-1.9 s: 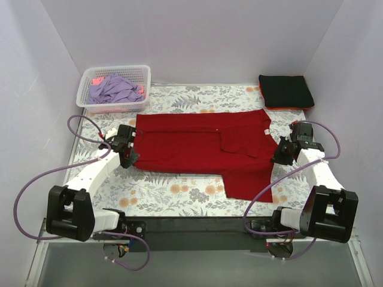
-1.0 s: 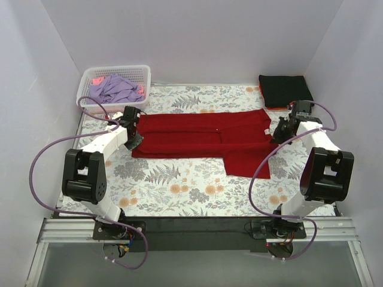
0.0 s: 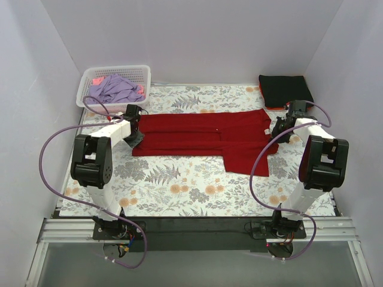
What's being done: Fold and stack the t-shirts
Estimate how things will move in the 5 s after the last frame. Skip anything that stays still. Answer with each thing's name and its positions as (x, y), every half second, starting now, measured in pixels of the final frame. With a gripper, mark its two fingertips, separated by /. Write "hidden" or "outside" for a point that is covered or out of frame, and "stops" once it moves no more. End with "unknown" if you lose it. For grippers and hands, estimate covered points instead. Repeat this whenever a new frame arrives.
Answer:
robot's left gripper: (136, 146)/(136, 146) (130, 148)/(139, 140) (121, 145)/(134, 134) (123, 154)/(135, 144) (130, 149)/(140, 141) (135, 144)/(143, 137) (137, 144)/(144, 138) (139, 143)/(140, 142) (137, 144)/(137, 143) (137, 144)/(137, 144) (132, 148)/(137, 143)
robot's right gripper: (270, 141)/(270, 141) (268, 139)/(274, 142) (264, 147)/(271, 149) (261, 156)/(268, 158) (264, 148)/(272, 151) (266, 140)/(273, 143) (264, 139)/(270, 142) (265, 136)/(265, 136) (265, 130)/(265, 130) (264, 133)/(264, 133) (264, 131)/(269, 133)

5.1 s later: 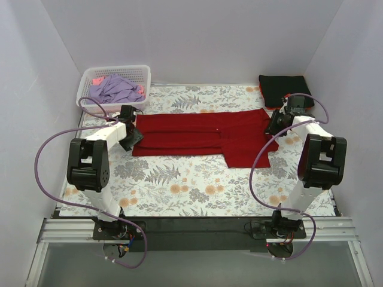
robot's left gripper: (131, 148)/(137, 143) (121, 141)/(131, 131) (118, 150)/(129, 140) (119, 150)/(130, 141) (120, 152)/(131, 143) (126, 156)/(136, 148) (132, 154)/(138, 149) (131, 154)/(138, 149) (130, 154)/(138, 148) (131, 159)/(140, 151) (131, 156)/(138, 149)
robot's right gripper: (265, 130)/(270, 133) (255, 155)/(263, 157) (246, 163)/(253, 163) (248, 148)/(248, 148) (242, 114)/(242, 114) (240, 115)/(245, 115) (209, 131)/(212, 131) (190, 135)/(192, 135) (210, 125)/(214, 126) (262, 141)/(270, 147) (272, 146)/(278, 155)

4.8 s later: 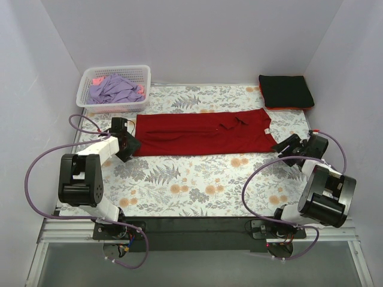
red t-shirt: (204, 133) (204, 133) (204, 133) (206, 138) (207, 146) stops
robot's left gripper: (131, 157)/(138, 150) (132, 155)/(137, 149) (133, 155)/(135, 153) (131, 158)/(131, 158) (127, 176)/(130, 172) (142, 154)/(145, 151) (156, 159)/(156, 159) (153, 156)/(153, 156) (141, 160)/(143, 157) (138, 169)/(139, 166) (148, 150)/(154, 143)
robot's right gripper: (272, 146)/(279, 154) (272, 144)/(277, 152) (273, 143)/(277, 150) (279, 152)/(279, 152) (286, 160)/(289, 165) (261, 143)/(266, 146) (217, 149)/(220, 150) (224, 146)/(227, 147) (251, 150)/(254, 152) (269, 159)/(271, 163) (266, 145)/(269, 148)

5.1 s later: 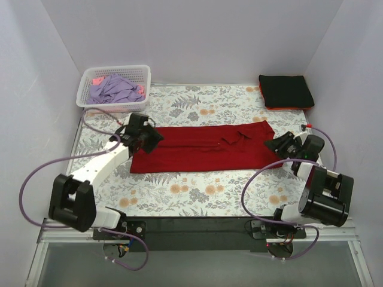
robot's left gripper: (158, 145)/(163, 139) (215, 136)/(220, 132) (224, 143)/(229, 140) (228, 143)/(232, 140) (230, 141)/(230, 141) (230, 141)/(230, 141) (227, 142)/(227, 142) (225, 138)/(225, 138) (224, 138)/(224, 138) (225, 139)/(225, 139) (226, 143)/(226, 143)
robot's right gripper: (264, 141)/(267, 145) (253, 135)/(257, 138) (252, 135)/(256, 138) (252, 134)/(255, 137) (251, 134)/(253, 137) (252, 135)/(252, 135) (260, 124)/(260, 124) (261, 119)/(261, 119) (259, 125)/(259, 125) (259, 123)/(259, 123) (261, 129)/(261, 129)

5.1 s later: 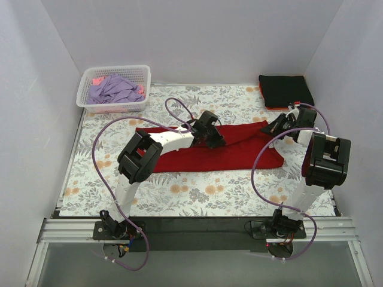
red t-shirt: (206, 148) (206, 148) (206, 148) (206, 148) (206, 148) (206, 148) (206, 148) (205, 148) (196, 147) (197, 152) (197, 152)
robot's left gripper: (226, 143)/(226, 143) (226, 144)/(226, 144) (225, 147)/(225, 146) (225, 143)/(228, 142) (232, 141)/(232, 141) (228, 145)/(229, 144) (203, 122)/(210, 121) (174, 138)/(179, 137) (175, 165)/(180, 163) (185, 172)/(191, 168) (166, 152)/(176, 146)
robot's right gripper: (261, 129)/(261, 129) (261, 133)/(261, 133) (262, 137)/(263, 138) (263, 124)/(265, 126) (246, 127)/(248, 129) (250, 128)/(252, 129) (252, 138)/(255, 140) (246, 152)/(250, 154) (233, 121)/(236, 123) (220, 108)/(223, 110) (220, 140)/(223, 141)

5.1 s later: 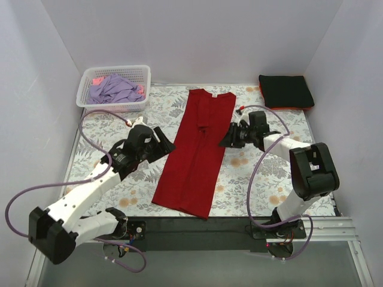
red t-shirt: (197, 152) (198, 152) (206, 152) (206, 152) (206, 152) (206, 152) (206, 152) (206, 157) (206, 165) (206, 149) (206, 142)
robot's left gripper: (165, 152)/(174, 147) (159, 171)/(170, 165) (163, 183)/(175, 178) (168, 203)/(175, 200) (171, 207)/(176, 205) (173, 207)/(175, 206) (174, 208)/(175, 207) (175, 208)/(175, 208) (176, 229)/(176, 229) (180, 172)/(180, 172) (180, 149)/(180, 149)
robot's right gripper: (219, 144)/(222, 145) (217, 157)/(220, 158) (231, 153)/(236, 154) (233, 190)/(241, 190) (227, 202)/(234, 203) (224, 205)/(231, 206) (226, 208)/(232, 209) (229, 211)/(229, 211) (237, 225)/(237, 225) (238, 170)/(238, 170) (238, 144)/(238, 144)

